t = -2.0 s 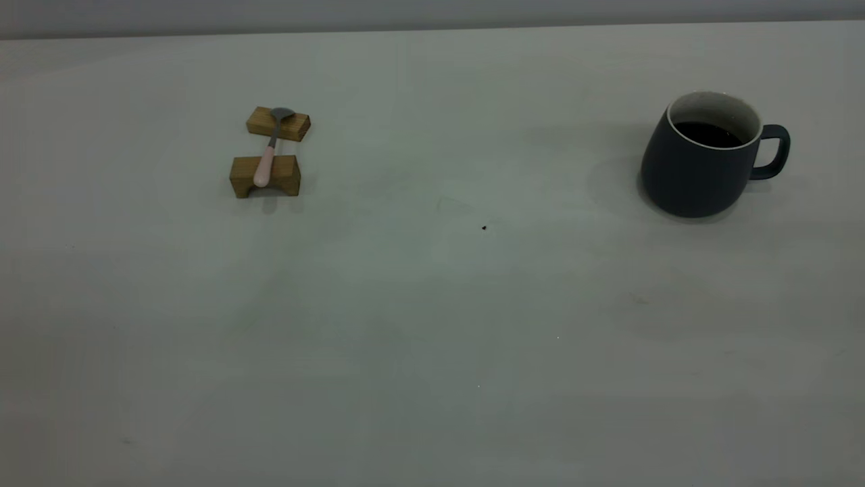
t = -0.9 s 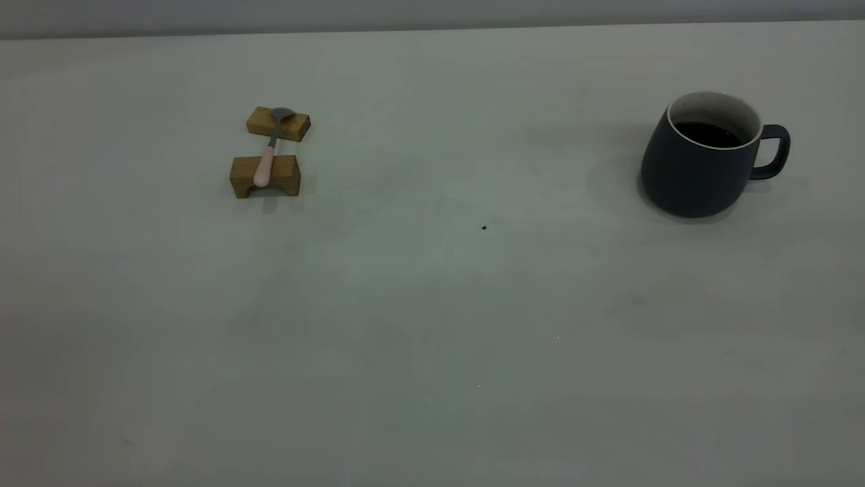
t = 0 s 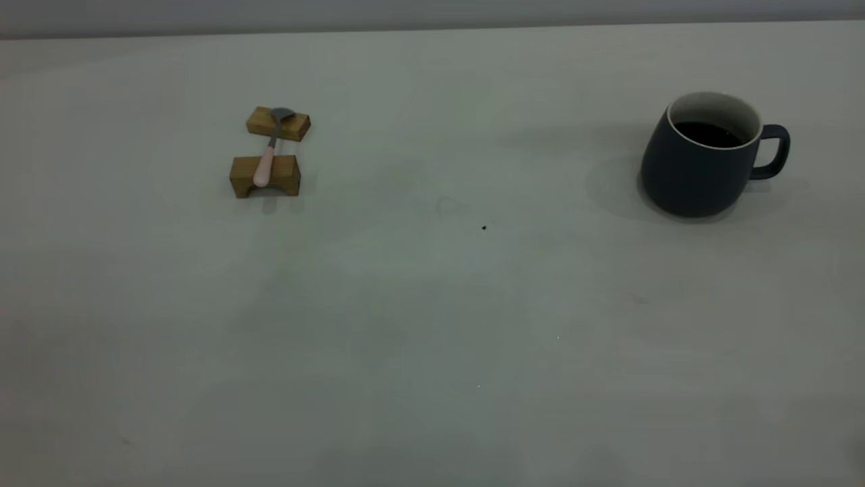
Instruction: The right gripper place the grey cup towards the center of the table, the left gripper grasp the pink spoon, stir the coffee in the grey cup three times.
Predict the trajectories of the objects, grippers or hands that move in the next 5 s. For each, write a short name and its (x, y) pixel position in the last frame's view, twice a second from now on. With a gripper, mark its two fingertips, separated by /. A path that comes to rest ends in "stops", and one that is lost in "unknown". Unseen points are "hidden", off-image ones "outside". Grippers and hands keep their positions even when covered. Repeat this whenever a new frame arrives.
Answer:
dark grey cup: (708, 154) (708, 154) (708, 154) (708, 153) (708, 153) (666, 144) (582, 153) (505, 163) (493, 161) stops
pink-handled spoon: (272, 146) (272, 146) (272, 146) (272, 146) (272, 146) (272, 146) (272, 146) (272, 146) (274, 143) (286, 122) (289, 116)
robot's right gripper: outside outside (800, 126)/(833, 77) (788, 152)/(804, 102) (773, 172)/(780, 126) (735, 166)/(739, 151) (633, 176)/(637, 164) (556, 180)/(561, 167) (536, 179)/(550, 153) (545, 43)/outside outside

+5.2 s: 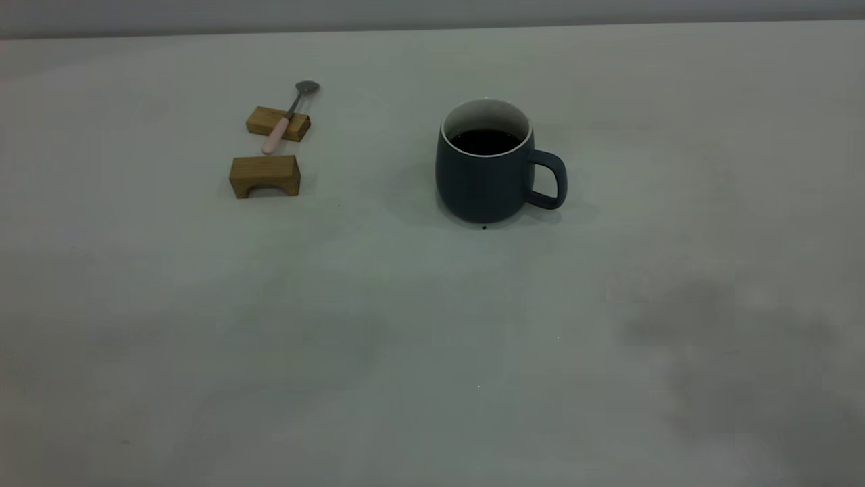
robot's left gripper: outside outside outside outside outside outside outside outside (165, 76)/(231, 83) (232, 130)/(288, 135) (249, 153)/(297, 156)

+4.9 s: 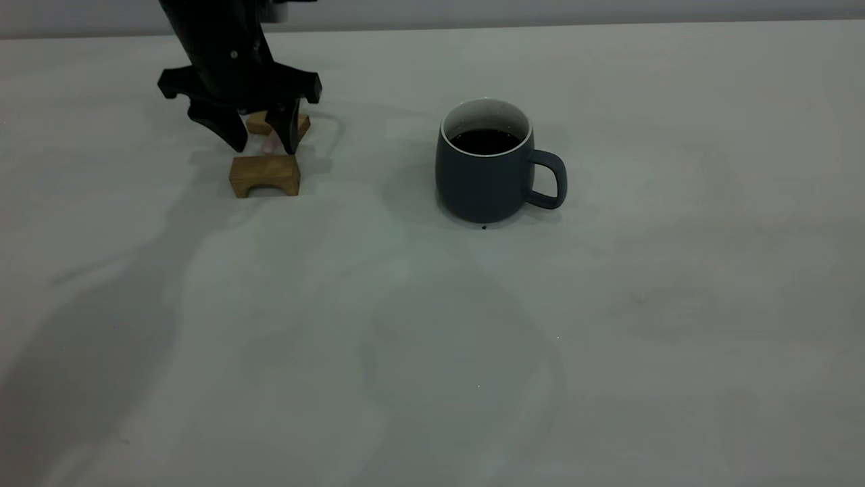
pink-handled spoon: (289, 116) (274, 118) hidden hidden (434, 3) (503, 13) (511, 52) (519, 90) (521, 114) (513, 115) (504, 116)
robot's left gripper: (246, 148)/(297, 151) (266, 154)/(282, 155) outside outside outside outside (545, 15)/(545, 7) (535, 86)/(538, 76) (546, 89)/(546, 83) (527, 66)/(530, 55) (559, 63)/(558, 57)

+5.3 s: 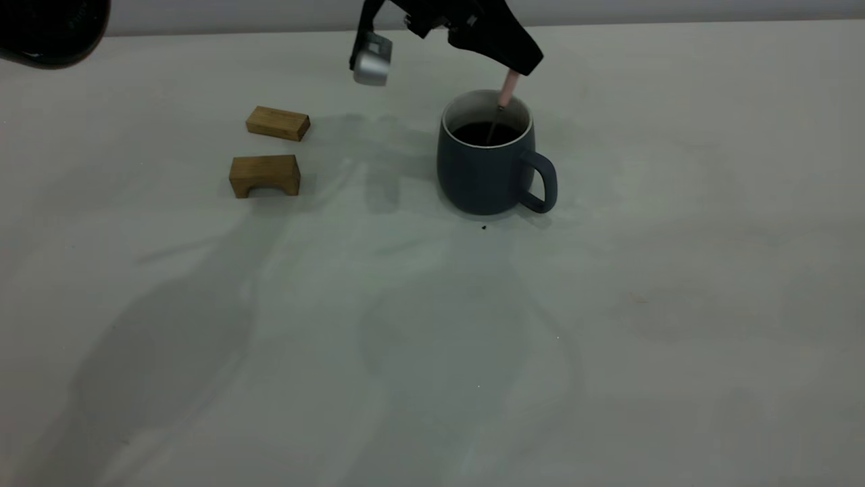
robot's left gripper: (534, 75)/(531, 71) (522, 59)/(523, 49) (572, 38)/(571, 30) (534, 72)/(530, 66) (526, 81)/(524, 73) (535, 86)/(534, 70) (483, 11)/outside outside outside outside outside

